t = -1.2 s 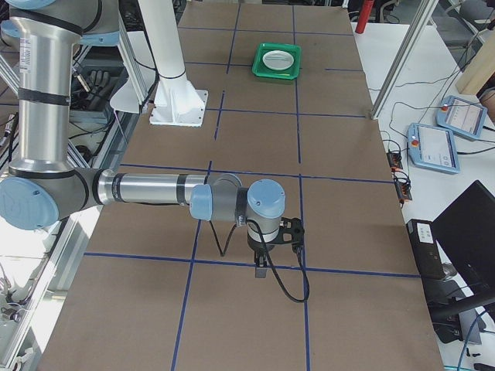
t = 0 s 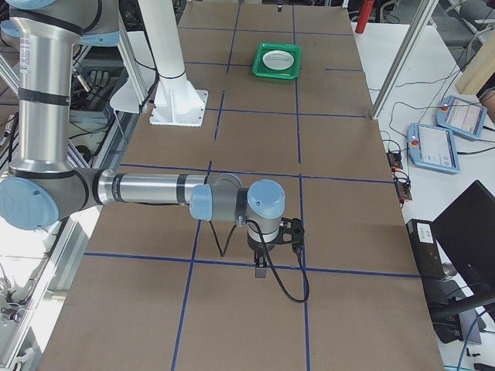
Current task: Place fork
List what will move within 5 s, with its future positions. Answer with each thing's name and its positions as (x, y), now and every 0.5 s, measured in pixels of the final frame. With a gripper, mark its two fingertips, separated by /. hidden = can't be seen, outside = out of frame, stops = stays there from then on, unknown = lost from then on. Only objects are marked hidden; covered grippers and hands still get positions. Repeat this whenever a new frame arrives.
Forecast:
pale green plastic fork: (278, 59) (278, 59) (278, 59) (278, 59) (278, 59) (278, 59) (278, 59) (278, 58) (278, 55) (278, 48) (277, 47)
right gripper: (279, 12)/(279, 9) (279, 31)/(279, 28) (279, 43)/(279, 40) (279, 50)/(279, 48) (278, 58)/(278, 56) (278, 60)/(278, 58) (278, 60)/(278, 59) (278, 60)/(278, 58) (278, 56)/(278, 54) (278, 49)/(278, 48) (278, 47)/(278, 46)

